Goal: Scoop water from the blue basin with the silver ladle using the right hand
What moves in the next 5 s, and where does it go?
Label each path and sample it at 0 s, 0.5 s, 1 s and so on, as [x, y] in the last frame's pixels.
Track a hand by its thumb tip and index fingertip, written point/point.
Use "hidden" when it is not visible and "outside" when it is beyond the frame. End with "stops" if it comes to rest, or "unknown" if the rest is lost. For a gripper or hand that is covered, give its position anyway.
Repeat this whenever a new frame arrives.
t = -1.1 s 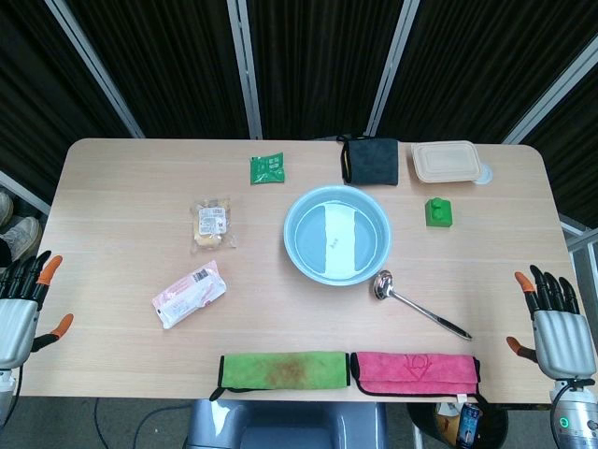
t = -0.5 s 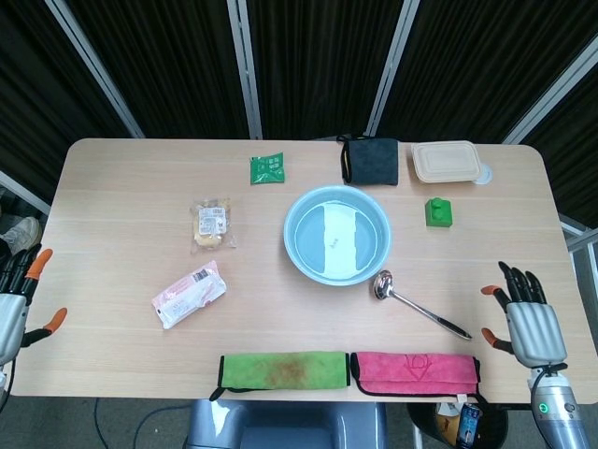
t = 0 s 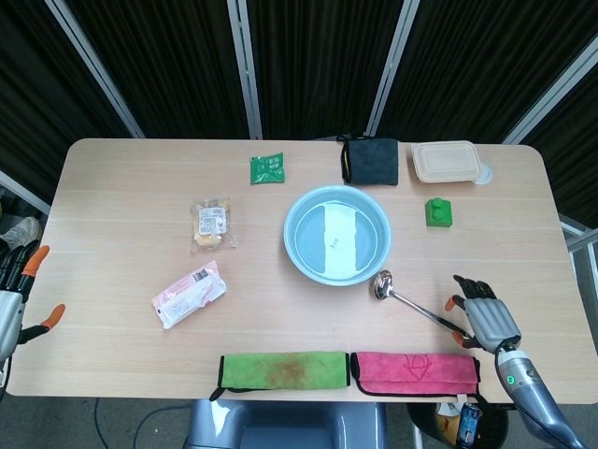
silver ladle: [419, 305] [419, 305] [419, 305] [419, 305] [419, 305] [419, 305] [419, 305] [419, 305] [418, 308] [416, 314] [419, 317]
left robot hand: [63, 306]/[48, 247] [64, 307]/[48, 247] [60, 305]/[42, 245] [56, 304]/[37, 244] [52, 303]/[31, 243] stops
right robot hand: [455, 334]/[448, 309] [444, 330]/[439, 310] [436, 326]/[431, 307] [428, 322]/[423, 303] [426, 317]/[422, 298] [429, 317]/[426, 298] [431, 320]/[428, 301] [428, 323]/[425, 307] [427, 322]/[426, 312] [427, 320]/[428, 312] [433, 321]/[434, 313]

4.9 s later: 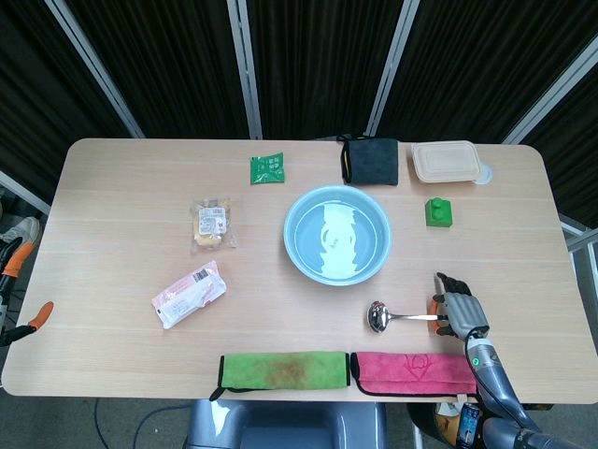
silver ladle: [418, 317] [425, 316] [441, 303] [448, 282] [429, 270] [394, 263] [371, 258] [356, 260] [353, 261] [354, 251] [363, 245]
left robot hand: [51, 303]/[31, 244] [50, 305]/[29, 246] [55, 308]/[36, 248] [54, 306]/[33, 247] [50, 303]/[27, 244] [40, 299]/[16, 240] [26, 295]/[0, 238] [29, 292]/[0, 232] [24, 291]/[0, 232] [31, 296]/[3, 236] [35, 297]/[7, 237]
right robot hand: [431, 321]/[432, 313] [443, 319]/[444, 313] [462, 311]/[462, 303] [468, 289]/[469, 282] [449, 273]/[450, 267] [413, 265]/[413, 258] [388, 261]/[387, 254] [378, 264]/[377, 257] [369, 265]/[368, 258] [370, 256]/[370, 249] [379, 250]/[379, 243]

